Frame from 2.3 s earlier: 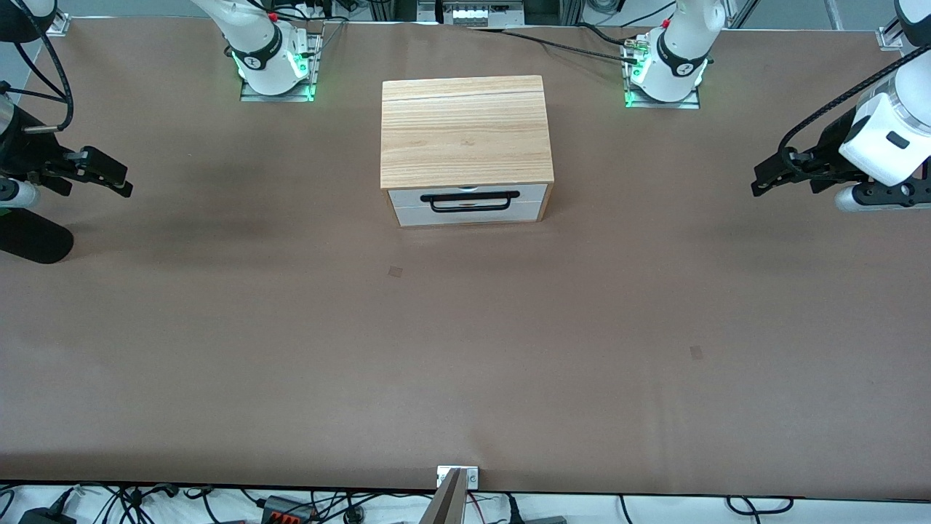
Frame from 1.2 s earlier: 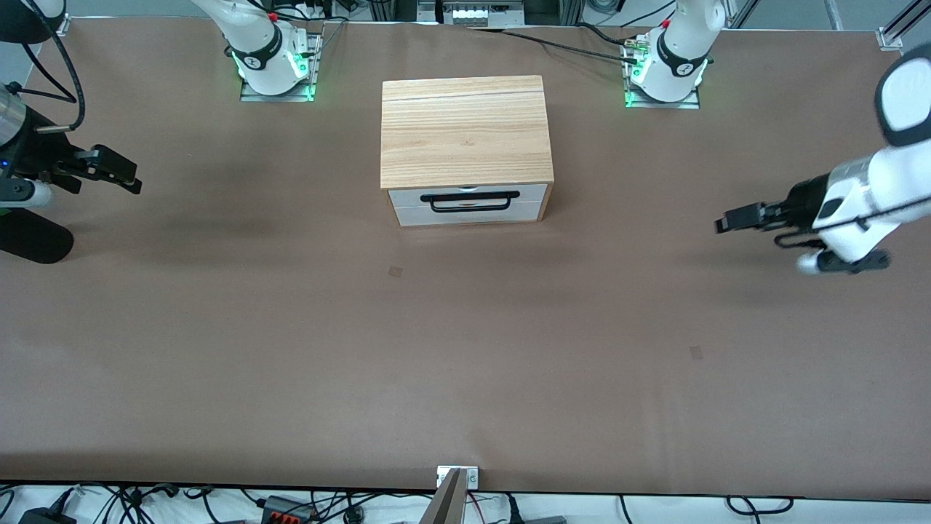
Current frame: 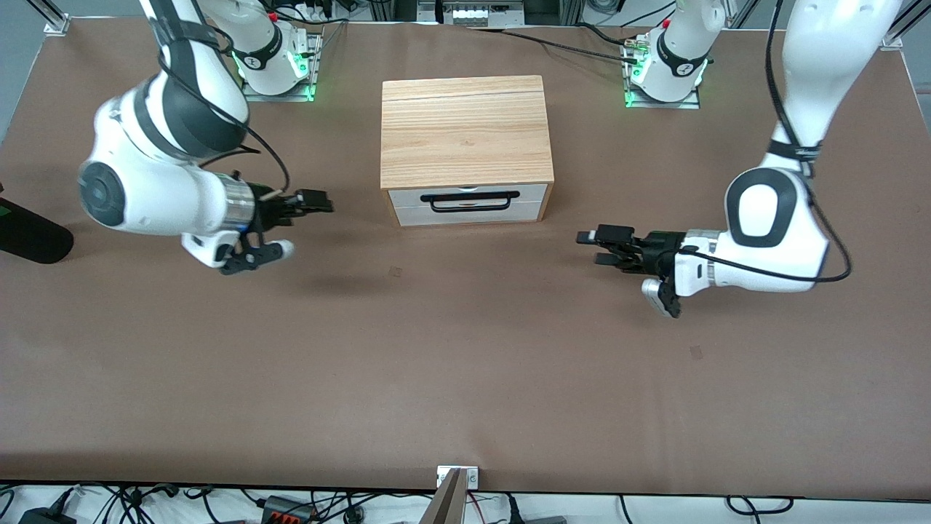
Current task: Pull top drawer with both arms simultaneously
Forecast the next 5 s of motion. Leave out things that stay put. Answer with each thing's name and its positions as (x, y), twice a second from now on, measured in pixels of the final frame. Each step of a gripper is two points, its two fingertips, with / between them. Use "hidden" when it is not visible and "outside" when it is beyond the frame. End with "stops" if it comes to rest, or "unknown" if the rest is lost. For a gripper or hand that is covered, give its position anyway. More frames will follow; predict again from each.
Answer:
white-fronted wooden drawer with black handle: (468, 163) (468, 163) (468, 163) (468, 163) (468, 163) (468, 163) (468, 163) (468, 163) (468, 166) (468, 174) (469, 188)
robot's left gripper: (577, 238)/(594, 258) (556, 228)/(560, 248) (531, 219)/(530, 237) (520, 206)/(515, 222) (508, 204)/(504, 215) (504, 199)/(500, 208) (501, 197)/(498, 204) (501, 199)/(499, 203) (501, 201)/(500, 204) (503, 213)/(501, 216) (506, 227)/(505, 231)
robot's right gripper: (289, 220)/(327, 208) (365, 224)/(392, 212) (409, 234)/(420, 221) (430, 221)/(427, 209) (437, 215)/(434, 204) (445, 205)/(444, 201) (445, 204)/(445, 202) (445, 204)/(445, 202) (445, 206)/(445, 203) (447, 218)/(446, 216) (450, 234)/(449, 232)

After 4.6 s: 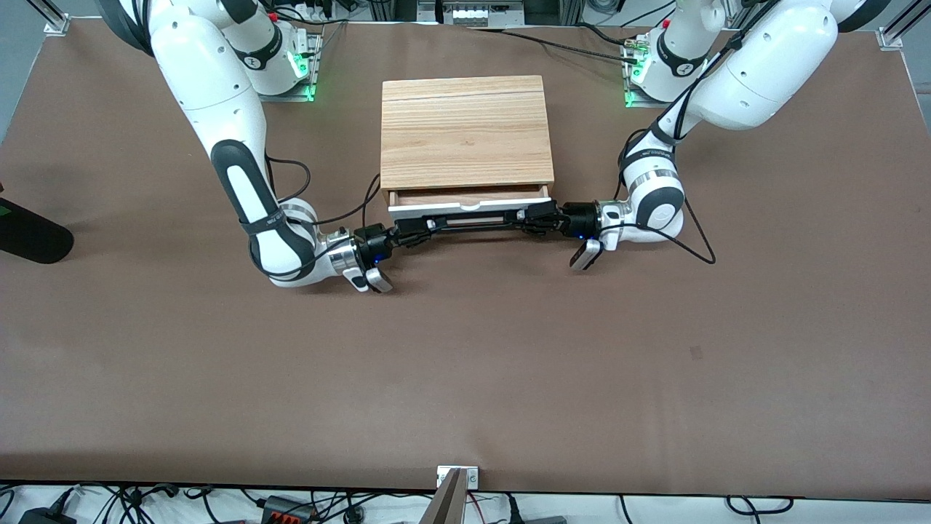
white-fronted wooden drawer with black handle: (468, 178) (470, 192) (471, 202) stops
robot's left gripper: (503, 218)/(502, 221) (507, 231)/(506, 234) (509, 242)/(508, 245) (511, 247)/(509, 252) (517, 251)/(514, 259) (552, 266)/(550, 275) (595, 274)/(598, 286) (648, 255)/(662, 268) (700, 244)/(729, 262) (742, 219)/(791, 235) (772, 209)/(827, 222)
robot's right gripper: (447, 224)/(447, 221) (451, 238)/(450, 235) (452, 249)/(452, 246) (451, 253)/(450, 251) (442, 263)/(438, 257) (385, 298)/(388, 289) (313, 296)/(329, 281) (247, 291)/(264, 275) (227, 289)/(263, 284) (131, 261)/(184, 263) (34, 235)/(94, 238)

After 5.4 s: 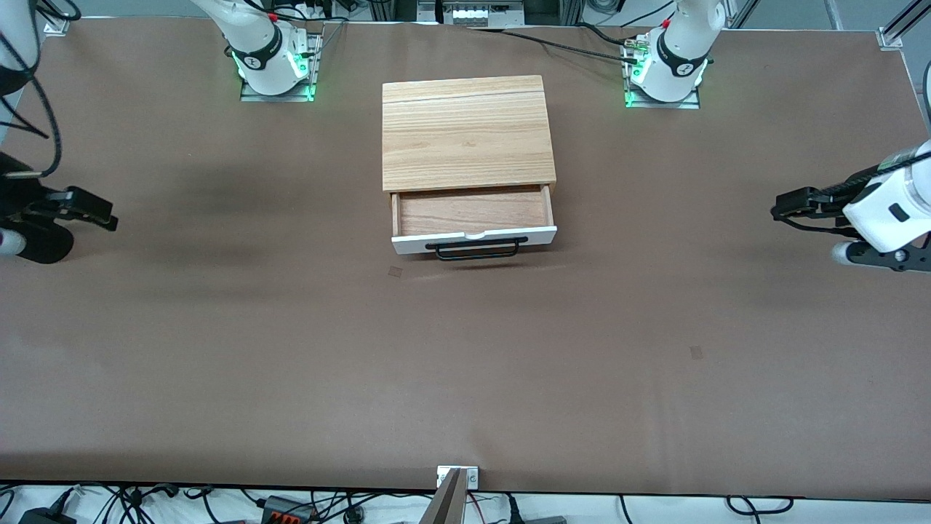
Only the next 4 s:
robot's left gripper: (777, 214)/(833, 221) (803, 226)/(867, 225) (789, 208)/(848, 207) (784, 203)/(844, 202) (780, 204)/(839, 203) (783, 203)/(841, 202) (789, 199)/(847, 197) stops
robot's right gripper: (54, 223)/(113, 225) (71, 197)/(127, 198) (73, 199)/(130, 199) (73, 199)/(130, 199) (71, 197)/(127, 198) (71, 197)/(128, 198) stops

